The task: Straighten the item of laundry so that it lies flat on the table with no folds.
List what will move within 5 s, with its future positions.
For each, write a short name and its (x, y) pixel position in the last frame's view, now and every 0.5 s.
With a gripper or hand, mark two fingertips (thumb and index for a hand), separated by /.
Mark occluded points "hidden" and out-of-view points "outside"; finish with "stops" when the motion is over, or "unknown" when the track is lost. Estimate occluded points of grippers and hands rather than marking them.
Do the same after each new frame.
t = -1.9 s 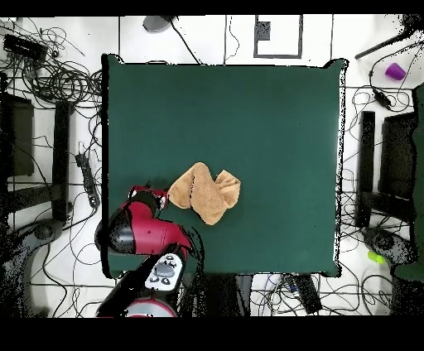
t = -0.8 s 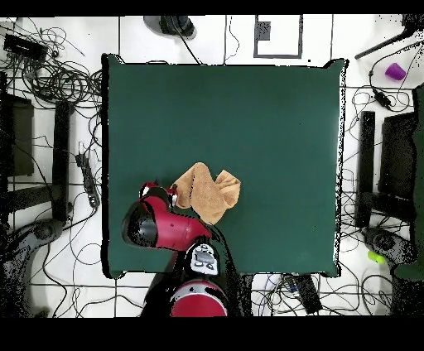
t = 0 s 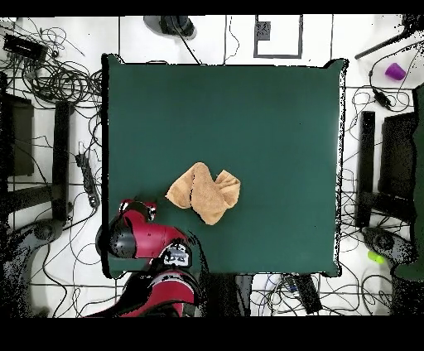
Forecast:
gripper: (140, 196)/(152, 199) (141, 199)/(153, 201) (146, 203)/(158, 205) (146, 203)/(158, 204) (146, 205)/(158, 206) (155, 213)/(167, 214) (160, 216)/(172, 218) (153, 218)/(165, 220) (153, 218)/(165, 220) (152, 219)/(165, 221) (143, 226)/(155, 227)

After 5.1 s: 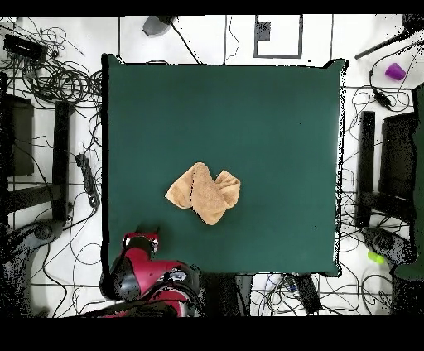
gripper: (142, 227)/(154, 228) (142, 227)/(155, 228) (154, 226)/(166, 229) (164, 224)/(176, 227) (165, 210)/(177, 214) (164, 199)/(176, 203) (164, 195)/(176, 198) stops

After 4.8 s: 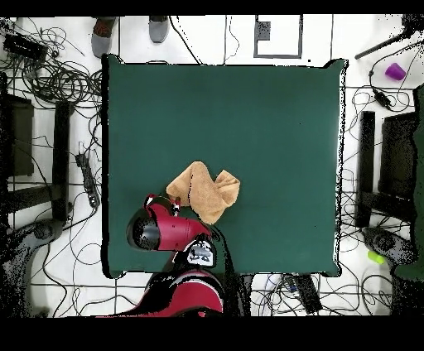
tan towel: (203, 191) (203, 190) (203, 190) (203, 190) (203, 190) (202, 190) (197, 193) (182, 206) (166, 212) (152, 218) (163, 230)
gripper: (164, 194)/(176, 198) (170, 195)/(175, 196) (173, 196)/(173, 196) (173, 196)/(173, 196) (173, 195)/(173, 196) (170, 196)/(170, 196) (164, 203)/(164, 203) (157, 216)/(158, 216) (145, 238)/(146, 238) (142, 257)/(142, 257) (154, 265)/(154, 265)

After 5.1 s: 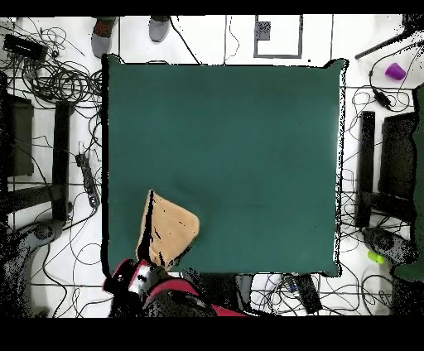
tan towel: (166, 232) (199, 214) (226, 200) (250, 179) (261, 166) (257, 166) (257, 159) (254, 156) (249, 153) (247, 149) (248, 144)
gripper: (155, 265)/(155, 265) (207, 239)/(207, 239) (248, 209)/(248, 209) (281, 180)/(281, 180) (288, 171)/(288, 171) (276, 168)/(276, 168) (282, 162)/(282, 163) (279, 163)/(279, 163) (271, 160)/(271, 161) (269, 151)/(269, 151) (269, 137)/(269, 137)

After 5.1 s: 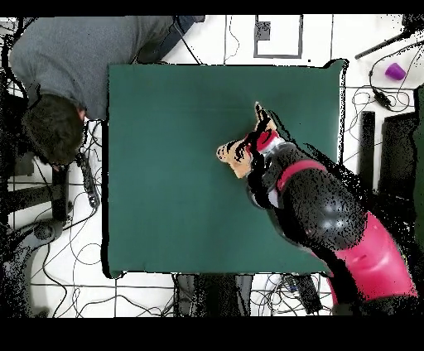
tan towel: (248, 144) (248, 141) (243, 141) (235, 138) (231, 133) (233, 131) (221, 133) (215, 133) (219, 133) (226, 133) (223, 131)
human hand: (62, 166)/(57, 171) (70, 177)/(64, 184) (84, 182)/(77, 186) (77, 179)/(72, 184) (78, 178)/(71, 183) (78, 178)/(71, 183) (82, 179)/(76, 184) (81, 181)/(75, 185) (81, 181)/(75, 185) (81, 180)/(74, 185) (78, 179)/(71, 183)
gripper: (266, 135)/(266, 135) (258, 131)/(258, 132) (257, 130)/(258, 130) (248, 132)/(248, 132) (216, 124)/(216, 124) (218, 126)/(218, 126) (187, 115)/(187, 115) (164, 116)/(164, 116) (202, 116)/(202, 116) (232, 117)/(232, 117) (192, 115)/(192, 115)

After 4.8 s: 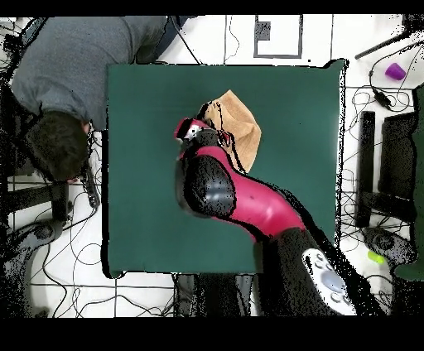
tan towel: (225, 131) (220, 130) (221, 128) (216, 124) (202, 112) (189, 102) stops
human hand: (78, 179)/(71, 183) outside outside (70, 65)/(64, 70) (55, 43)/(49, 40) outside outside outside outside outside outside
gripper: (207, 115)/(207, 115) (190, 107)/(190, 108) (197, 92)/(197, 92) (185, 84)/(185, 84) (156, 79)/(156, 79) (131, 74)/(131, 74) (130, 79)/(130, 79) (139, 87)/(139, 87) (146, 86)/(146, 86) stops

